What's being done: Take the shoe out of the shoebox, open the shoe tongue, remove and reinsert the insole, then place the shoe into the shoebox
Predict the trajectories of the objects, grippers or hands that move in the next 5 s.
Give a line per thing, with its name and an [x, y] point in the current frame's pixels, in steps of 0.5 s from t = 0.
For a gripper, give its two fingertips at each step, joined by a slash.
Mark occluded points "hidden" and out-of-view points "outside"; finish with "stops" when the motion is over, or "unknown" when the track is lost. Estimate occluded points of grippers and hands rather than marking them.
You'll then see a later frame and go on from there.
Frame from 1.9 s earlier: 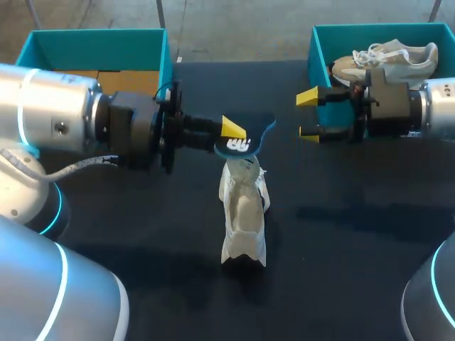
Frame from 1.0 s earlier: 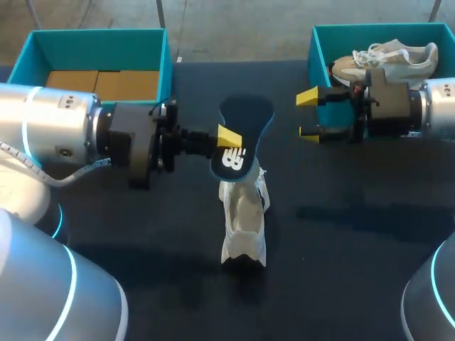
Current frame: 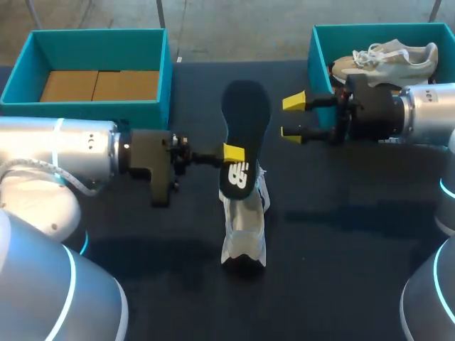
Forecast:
black insole with white logo: [244, 137] [255, 134] [266, 130] [270, 125] [274, 119] [279, 120] [280, 125] [279, 131] [277, 136] [275, 138] [273, 138]
robot's left gripper: [244, 157]/[244, 158] [259, 154]/[258, 155] [270, 148]/[269, 149] [275, 146]/[275, 147] [278, 140]/[272, 150] [255, 131]/[242, 149] [238, 124]/[218, 145] [241, 112]/[210, 133] [245, 109]/[210, 129] [245, 92]/[205, 116] [243, 80]/[204, 109]
robot's right gripper: [282, 109]/[281, 132] [271, 113]/[271, 127] [266, 114]/[266, 125] [268, 116]/[268, 118] [269, 116]/[269, 118] [276, 115]/[276, 117] [276, 121]/[276, 122] [275, 129]/[275, 131] [272, 131]/[272, 132] [272, 134]/[272, 136] [269, 133]/[269, 135]

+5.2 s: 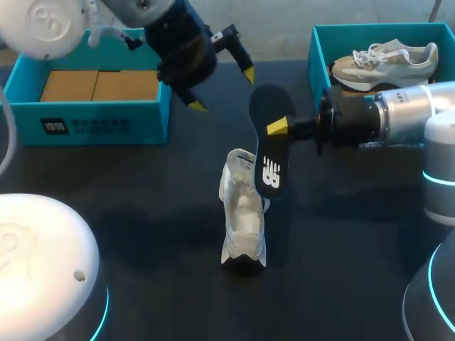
robot's left gripper: [248, 81]/[207, 106] [265, 77]/[220, 94] [269, 82]/[223, 95] [272, 86]/[225, 98] [280, 86]/[234, 94] [296, 92]/[250, 99] [297, 97]/[251, 104] [291, 99]/[245, 105] [286, 100]/[241, 106] stops
robot's right gripper: [267, 134]/[267, 135] [266, 137]/[266, 138] [265, 137]/[265, 138] [269, 141]/[269, 143] [268, 142]/[268, 143] [268, 140]/[268, 141] [267, 138]/[267, 139] [268, 140]/[268, 142] stops

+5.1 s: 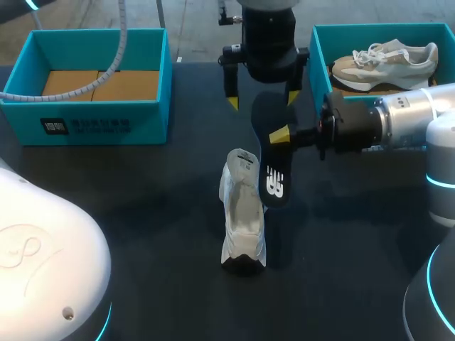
black insole with white logo: [274, 146] [275, 147] [274, 148] [275, 147] [278, 146] [284, 145] [288, 145] [291, 140] [290, 136] [286, 132] [282, 128]
robot's left gripper: [284, 102]/[239, 107] [284, 101]/[239, 107] [284, 101]/[239, 106] [284, 101]/[239, 106] [296, 88]/[250, 100] [277, 73]/[234, 95] [260, 72]/[224, 102] [253, 81]/[223, 110] [243, 90]/[221, 120] [244, 97]/[229, 128] [250, 100]/[237, 131]
robot's right gripper: [269, 143]/[270, 144] [270, 143]/[270, 144] [270, 144]/[270, 145] [270, 142]/[271, 143] [273, 143]/[273, 144] [280, 141]/[280, 142] [284, 141]/[285, 142] [287, 137]/[287, 139] [287, 130]/[287, 131] [281, 122]/[281, 123] [277, 123]/[277, 124]

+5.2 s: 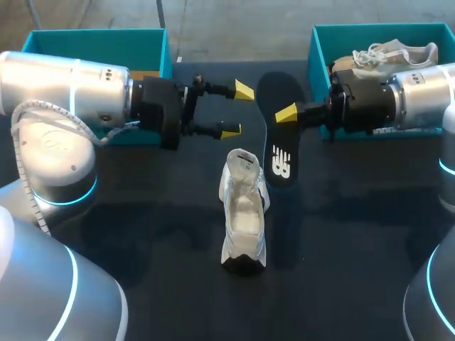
black insole with white logo: [280, 126] [275, 128] [269, 130] [267, 131] [267, 131] [268, 131] [269, 133] [268, 137] [263, 143] [260, 143] [249, 143]
robot's left gripper: [253, 98]/[241, 129] [258, 98]/[250, 125] [265, 101]/[262, 116] [274, 103]/[272, 113] [275, 108]/[274, 115] [276, 111]/[275, 114] [277, 114]/[277, 117] [278, 116]/[278, 119] [271, 123]/[271, 126] [269, 124]/[268, 127] [264, 131]/[264, 134]
robot's right gripper: [276, 122]/[276, 123] [270, 122]/[270, 124] [264, 124]/[264, 125] [262, 125]/[262, 126] [262, 123]/[262, 125] [264, 123]/[264, 124] [277, 114]/[279, 134] [305, 110]/[308, 129] [316, 111]/[323, 116] [315, 109]/[324, 114] [326, 123]/[330, 117]

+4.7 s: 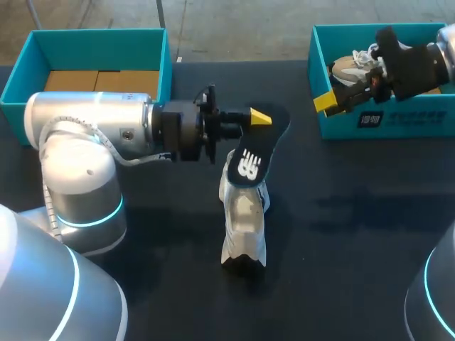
black insole with white logo: [259, 143] [242, 143] [235, 146] [233, 158] [235, 161] [234, 161] [237, 175] [232, 190] [225, 196] [218, 203] [223, 203]
robot's left gripper: [271, 125]/[271, 128] [257, 133]/[257, 137] [253, 143]/[253, 147] [252, 155]/[252, 159] [253, 158]/[253, 161] [252, 158]/[252, 161] [254, 172]/[254, 175] [249, 188]/[249, 192] [237, 195]/[238, 198] [231, 202]/[231, 205] [234, 203]/[235, 206]
robot's right gripper: [315, 110]/[323, 114] [330, 135]/[334, 123] [323, 148]/[325, 127] [315, 168]/[320, 141] [316, 172]/[321, 145] [316, 172]/[321, 145] [315, 196]/[315, 159] [311, 200]/[313, 162] [302, 221]/[301, 180] [285, 223]/[284, 183] [277, 221]/[277, 183]

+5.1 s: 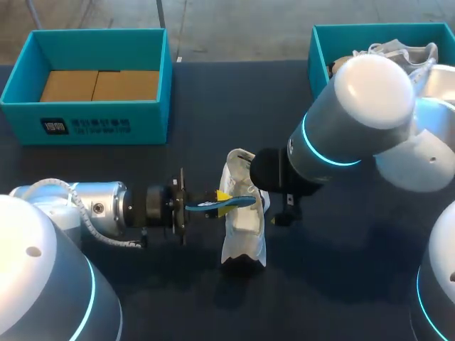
black insole with white logo: [224, 203] [230, 203] [235, 205] [237, 210] [240, 214] [240, 217] [241, 217] [242, 217] [242, 217] [237, 211] [240, 206]
robot's left gripper: [237, 202]/[237, 205] [242, 203]/[242, 206] [245, 204]/[245, 207] [247, 210]/[248, 213] [249, 209]/[249, 212] [249, 213]/[249, 216] [248, 212]/[248, 214] [248, 203]/[248, 218] [246, 209]/[247, 218] [240, 214]/[240, 217] [243, 204]/[243, 211]
robot's right gripper: [276, 221]/[276, 183] [279, 221]/[278, 183] [295, 220]/[293, 183] stops

